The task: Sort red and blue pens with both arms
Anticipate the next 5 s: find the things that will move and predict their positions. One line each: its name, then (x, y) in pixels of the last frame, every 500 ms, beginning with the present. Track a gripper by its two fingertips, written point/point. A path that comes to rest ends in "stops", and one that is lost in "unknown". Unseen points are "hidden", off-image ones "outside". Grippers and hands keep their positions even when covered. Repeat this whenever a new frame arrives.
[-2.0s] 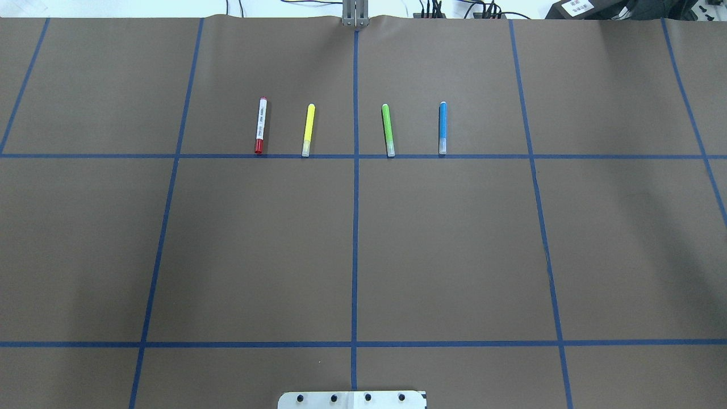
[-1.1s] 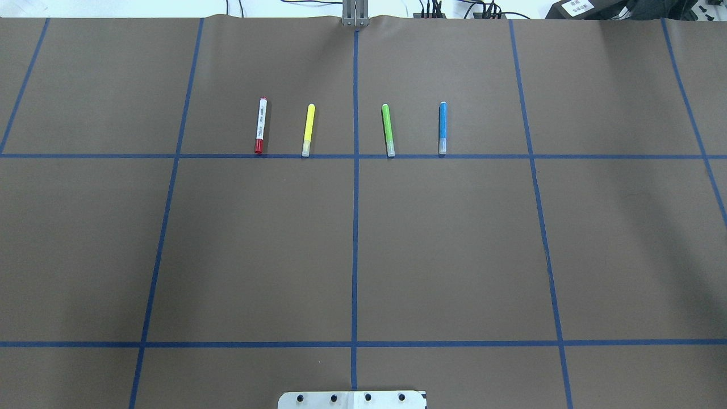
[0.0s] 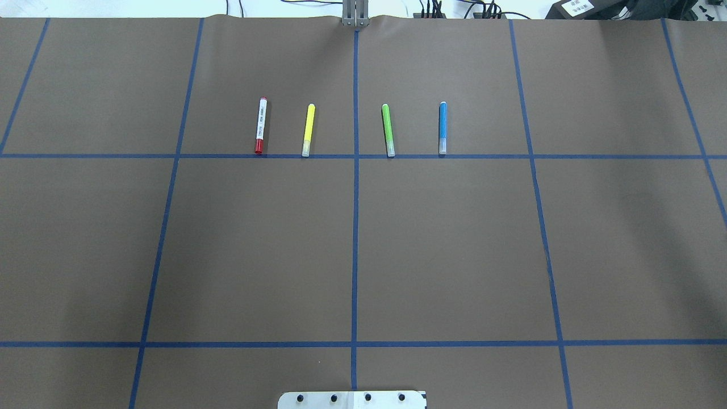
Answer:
left gripper: outside outside outside outside (66, 118)/(22, 112) (112, 115)/(69, 111) (184, 111)/(142, 108) (256, 106)/(215, 105) (283, 106)/(246, 106) (282, 110)/(253, 110) (277, 112)/(256, 112)

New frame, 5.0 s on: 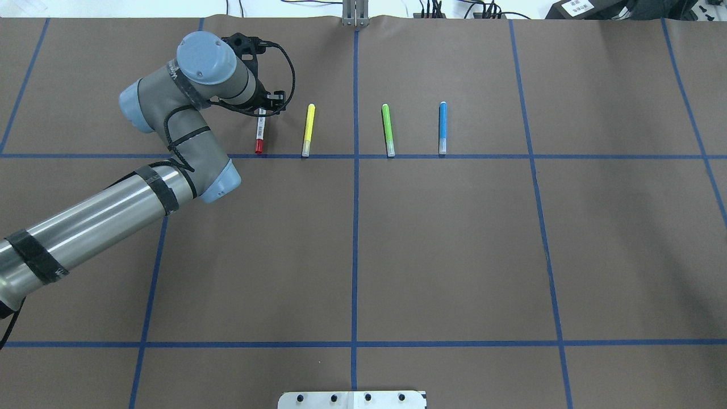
red and white marker: (261, 126) (262, 126) (262, 125) (268, 116) (234, 119) (121, 143) (25, 176) hidden hidden hidden hidden
left gripper: (277, 112)/(257, 112) (273, 113)/(258, 113) (270, 114)/(260, 114) (273, 102)/(264, 102) (240, 101)/(231, 101) (127, 124)/(118, 123) (31, 158)/(22, 156) outside outside outside outside

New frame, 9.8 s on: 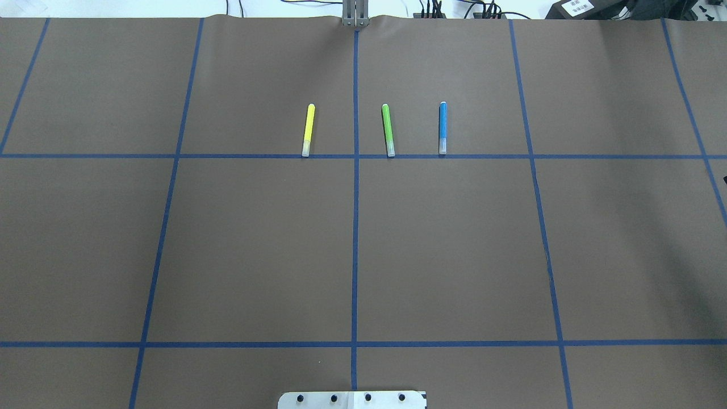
right gripper: outside outside outside outside outside outside outside outside (715, 174)/(722, 174) (654, 157)/(676, 157) (592, 139)/(631, 139)

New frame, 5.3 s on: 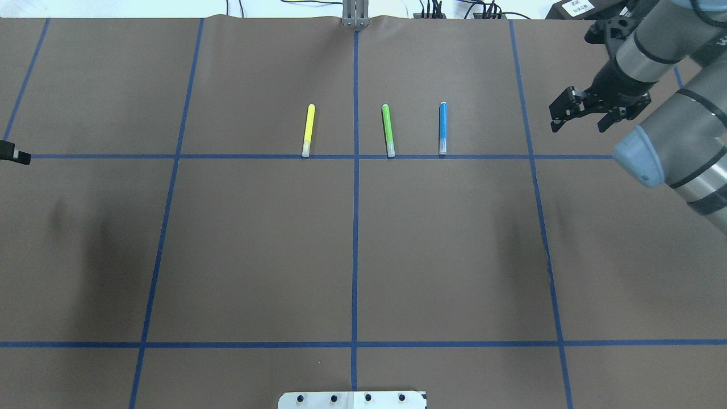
blue pen: (443, 128) (443, 128) (443, 128) (443, 128) (443, 128) (443, 128) (443, 128) (458, 120) (511, 113) (596, 125) (653, 136)
left gripper: (28, 159)/(0, 155) (15, 148)/(0, 144) outside outside outside outside outside outside outside outside outside
right gripper: (554, 128)/(602, 128) (522, 133)/(567, 135) (490, 127)/(534, 130) (454, 118)/(496, 122) (435, 118)/(471, 122) (433, 120)/(461, 123) (435, 120)/(451, 121) (455, 110)/(465, 111) (507, 103)/(518, 105) (591, 113)/(602, 114) (646, 124)/(658, 124)

